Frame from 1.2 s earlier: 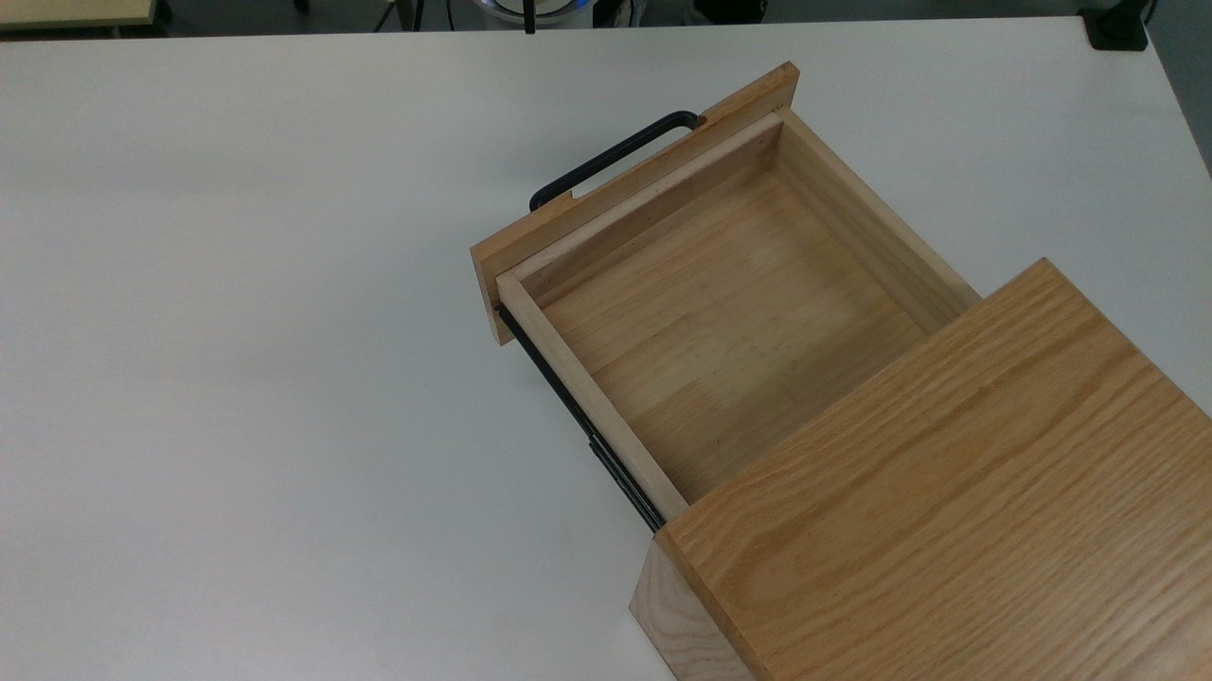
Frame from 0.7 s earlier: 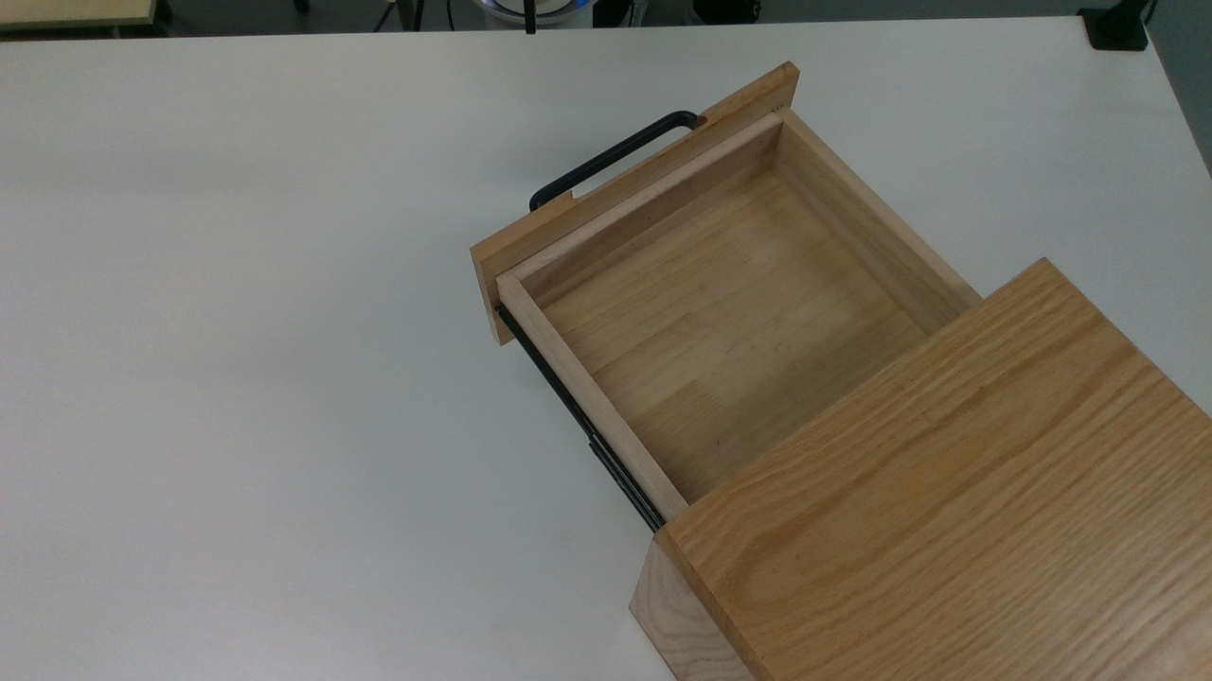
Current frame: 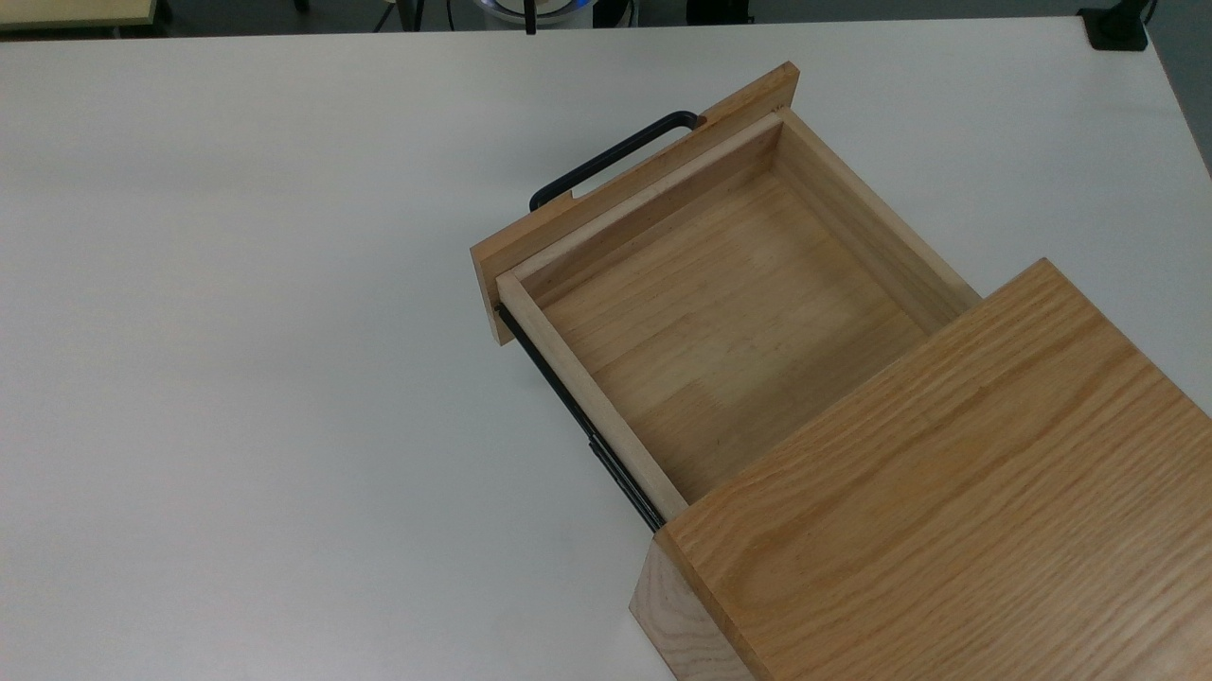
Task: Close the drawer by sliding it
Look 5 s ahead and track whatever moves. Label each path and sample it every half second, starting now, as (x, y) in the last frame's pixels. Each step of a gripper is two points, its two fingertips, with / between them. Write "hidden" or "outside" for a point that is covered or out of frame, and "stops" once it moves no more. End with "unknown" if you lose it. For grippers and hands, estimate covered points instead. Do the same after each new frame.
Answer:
wooden drawer with black handle: (729, 318) (729, 318) (729, 318) (729, 318) (729, 318) (741, 331) (779, 376) (838, 442) (889, 500) (926, 543) (945, 563)
gripper: (419, 30)/(529, 34) (418, 32)/(528, 30) (419, 42)/(524, 20) (466, 75)/(539, 49) (565, 116)/(569, 114) (603, 172)/(607, 171) (635, 224)/(636, 224) (673, 293)/(673, 293) (724, 341)/(724, 341) (751, 385)/(752, 385) (771, 407)/(772, 408)

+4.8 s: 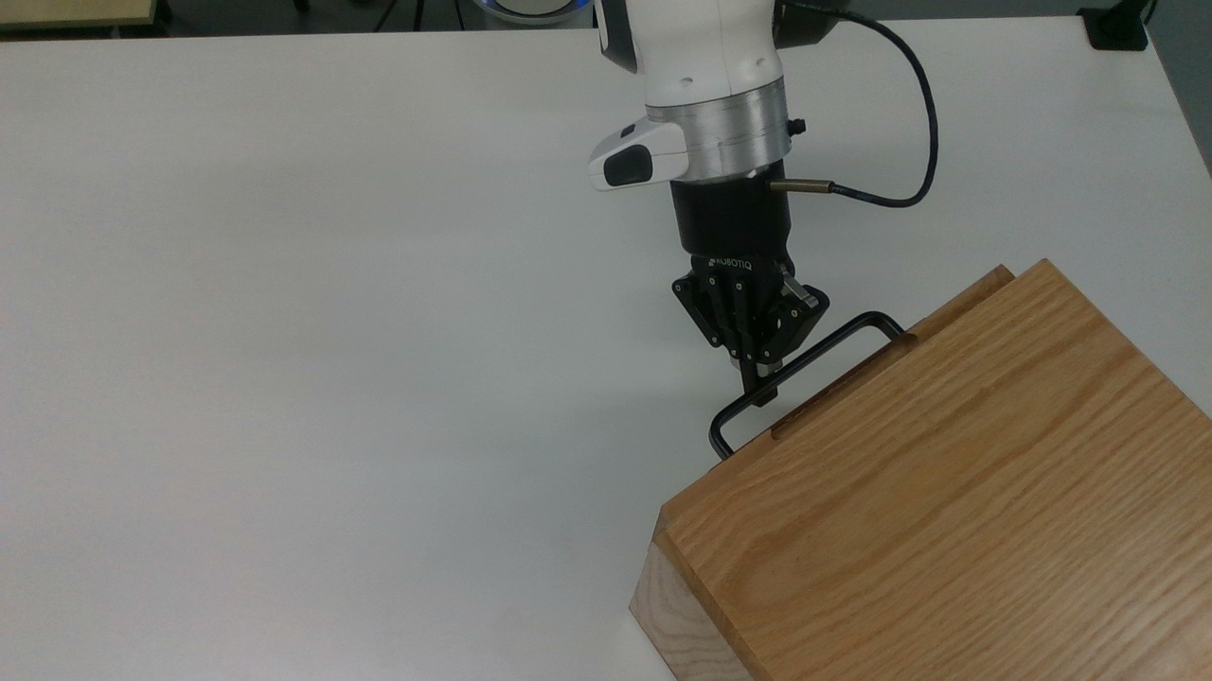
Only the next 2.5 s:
gripper: (762, 401)/(763, 401) (774, 409)/(774, 409) (712, 376)/(747, 387) (600, 187)/(692, 223) (520, 27)/(620, 55) (449, 19)/(557, 25)

